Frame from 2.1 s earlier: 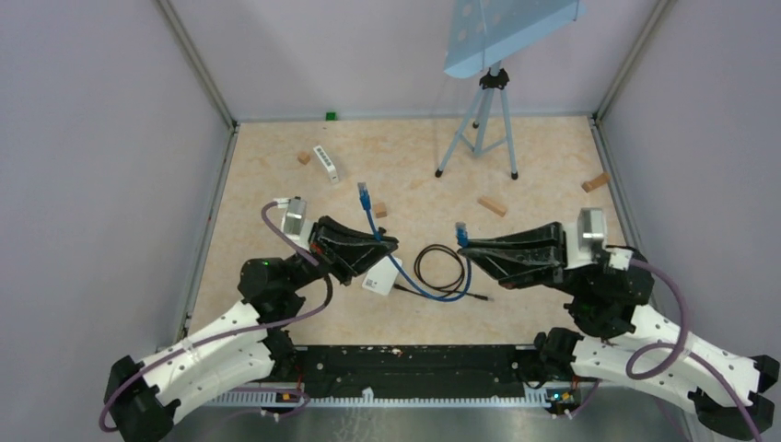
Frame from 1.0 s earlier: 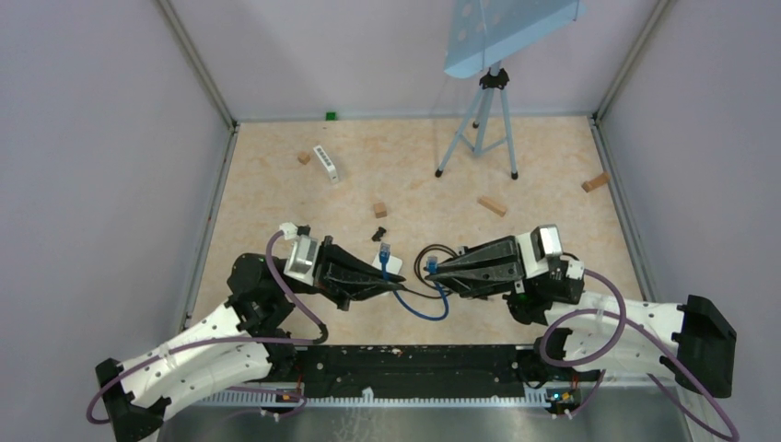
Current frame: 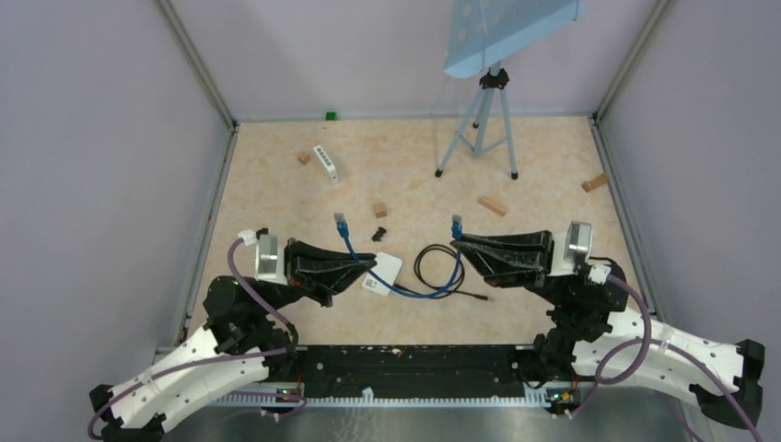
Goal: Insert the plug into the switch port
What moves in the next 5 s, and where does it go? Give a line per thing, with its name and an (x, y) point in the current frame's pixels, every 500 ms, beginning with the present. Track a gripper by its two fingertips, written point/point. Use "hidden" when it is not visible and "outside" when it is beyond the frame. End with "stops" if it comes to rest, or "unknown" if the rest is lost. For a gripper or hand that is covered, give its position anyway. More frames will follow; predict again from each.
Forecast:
blue ethernet cable: (405, 263) (409, 253) (462, 233) (471, 247) (451, 281) (451, 286) (449, 290) (451, 290) (454, 289) (453, 287) (450, 283)
robot's left gripper: (376, 258)/(376, 258) (385, 248)/(388, 254) (374, 226)/(398, 245) (340, 230)/(362, 247) (356, 244)/(374, 260) (384, 262)/(400, 282) (398, 279)/(406, 297) (408, 294)/(410, 297) (408, 292)/(408, 292) (401, 289)/(401, 289) (398, 287)/(398, 287)
robot's right gripper: (451, 236)/(452, 234) (449, 231)/(450, 229) (482, 185)/(484, 183) (432, 264)/(432, 262) (415, 295)/(416, 293) (420, 301)/(420, 300) (420, 303)/(420, 302) (420, 306)/(420, 305) (424, 298)/(425, 285) (423, 297)/(427, 280) (408, 298)/(413, 283)

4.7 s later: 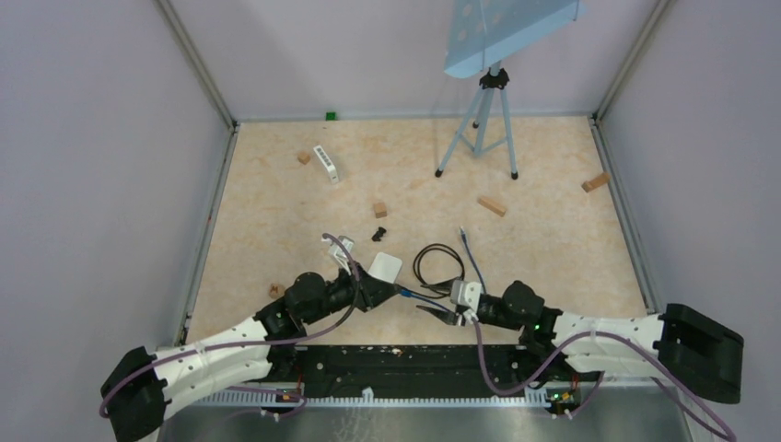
blue ethernet cable: (450, 283) (449, 283) (448, 282) (448, 280) (450, 281) (465, 281) stops
robot's left gripper: (399, 287)/(399, 287) (397, 287)/(397, 287) (394, 286)/(394, 286) (394, 285)/(394, 285) (384, 284)/(400, 286) (354, 262)/(372, 260) (359, 255)/(377, 257) (368, 256)/(383, 258) (373, 262)/(385, 265) stops
robot's right gripper: (416, 303)/(420, 286) (399, 295)/(402, 283) (398, 294)/(401, 284) (399, 294)/(402, 285) (404, 289)/(404, 287) (424, 291)/(424, 289) (415, 276)/(415, 275) (417, 279)/(418, 278) (415, 280)/(416, 279) (409, 285)/(409, 284) (408, 285)/(408, 283)

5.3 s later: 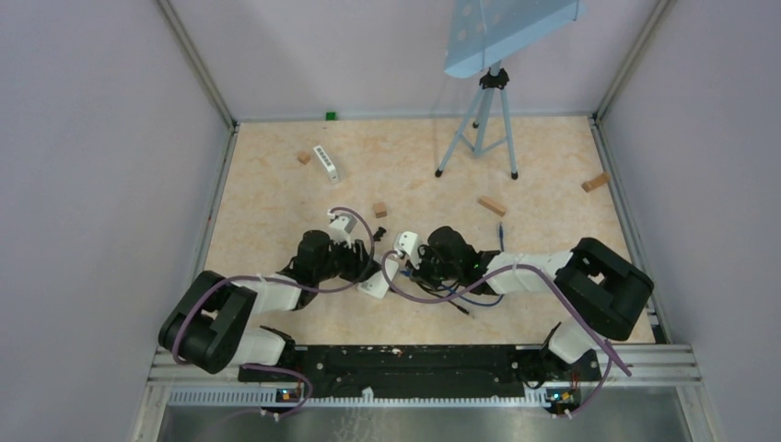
robot's left gripper: (369, 262)/(381, 265) (370, 260)/(382, 264) (374, 261)/(383, 264) (376, 260)/(383, 262) (377, 256)/(383, 259) (379, 256)/(387, 258) (375, 261)/(387, 263) (339, 222)/(369, 221) (305, 192)/(337, 181) (316, 166)/(344, 157) (323, 166)/(332, 163)
robot's right gripper: (412, 277)/(412, 275) (411, 279)/(411, 278) (410, 280)/(410, 279) (409, 277)/(410, 275) (405, 276)/(405, 275) (405, 273)/(406, 272) (404, 279)/(405, 278) (406, 292)/(414, 272) (412, 281)/(433, 265) (426, 288)/(448, 273) (433, 288)/(448, 278)

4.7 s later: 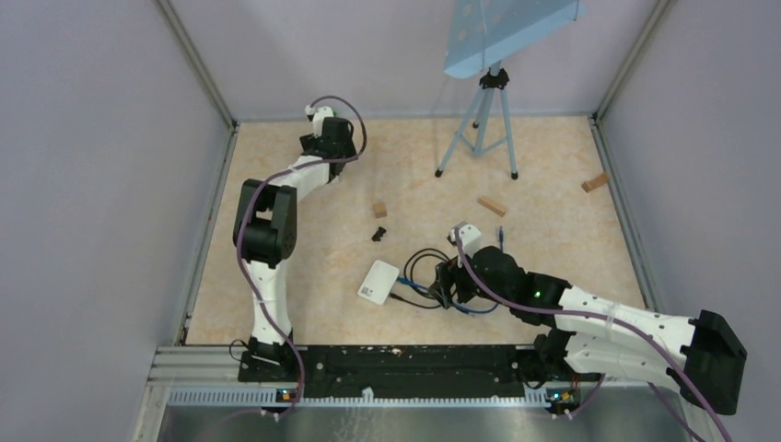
white network switch box: hidden hidden (377, 176) (381, 224) (373, 230) (384, 231) (418, 238) (408, 237) stops
robot's left gripper: (317, 161)/(342, 153) (324, 170)/(330, 169) (371, 174)/(378, 176) (379, 228)/(383, 234) (368, 230)/(373, 237) (372, 225)/(378, 231) (403, 233)/(409, 238) (401, 232)/(406, 238) (402, 227)/(423, 251) (383, 220)/(414, 236) (364, 237)/(395, 250)
robot's right gripper: (429, 289)/(450, 275) (433, 289)/(448, 278) (444, 271)/(463, 259) (464, 254)/(484, 241) (449, 249)/(467, 238) (418, 212)/(436, 220) (484, 221)/(501, 237) (499, 230)/(530, 244) (497, 227)/(530, 239) (492, 248)/(512, 256) (493, 247)/(513, 253)

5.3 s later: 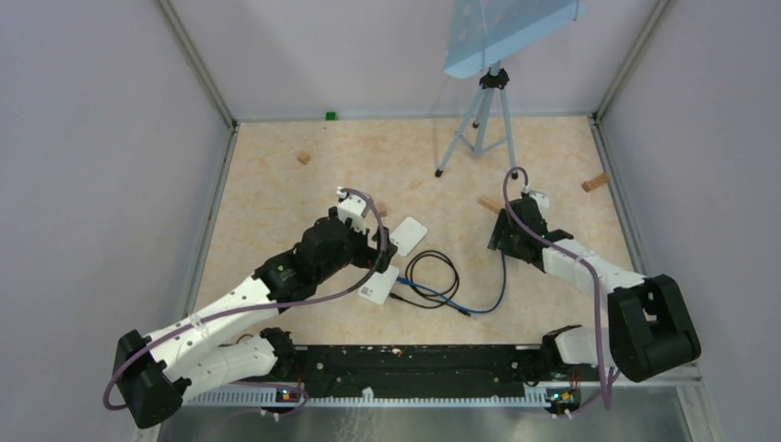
blue ethernet cable: (463, 281) (463, 281) (463, 281) (461, 280) (455, 275) (448, 275) (439, 286) (434, 291) (433, 288) (434, 279) (432, 276)
white network switch box: (378, 282) (378, 282) (378, 282) (378, 282) (378, 282) (375, 283) (369, 285) (363, 287) stops
robot's left gripper: (364, 234)/(395, 247) (389, 238)/(412, 262) (384, 231)/(408, 258) (381, 223)/(406, 249) (392, 204)/(411, 234) (406, 223)/(416, 264) (427, 243)/(425, 278) (436, 272)/(433, 282) (438, 261)/(438, 263) (418, 234)/(419, 235) (416, 227)/(416, 227)
robot's right gripper: (493, 243)/(516, 250) (482, 252)/(504, 258) (493, 251)/(513, 254) (498, 242)/(499, 242) (476, 219)/(477, 218) (458, 242)/(459, 240) (436, 265)/(436, 264) (431, 274)/(431, 273) (431, 277)/(433, 253) (424, 262)/(432, 244) (417, 242)/(424, 232)

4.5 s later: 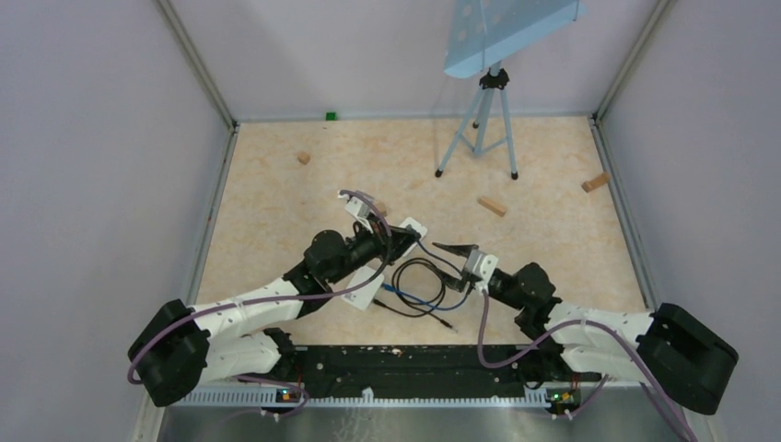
robot's left gripper: (418, 232)/(419, 233) (416, 226)/(416, 227) (411, 224)/(422, 228) (402, 216)/(415, 223) (413, 232)/(420, 236) (417, 235)/(417, 235) (419, 237)/(419, 237) (421, 240)/(421, 240) (410, 233)/(424, 240) (386, 207)/(401, 210) (395, 221)/(408, 225)
robot's right gripper: (423, 261)/(431, 243) (416, 241)/(423, 231) (416, 230)/(417, 229) (422, 239)/(422, 238) (420, 243)/(421, 242) (417, 253)/(425, 241) (416, 248)/(424, 237) (416, 246)/(421, 239) (423, 245)/(425, 241) (431, 237)/(434, 235) (435, 250)/(438, 248)

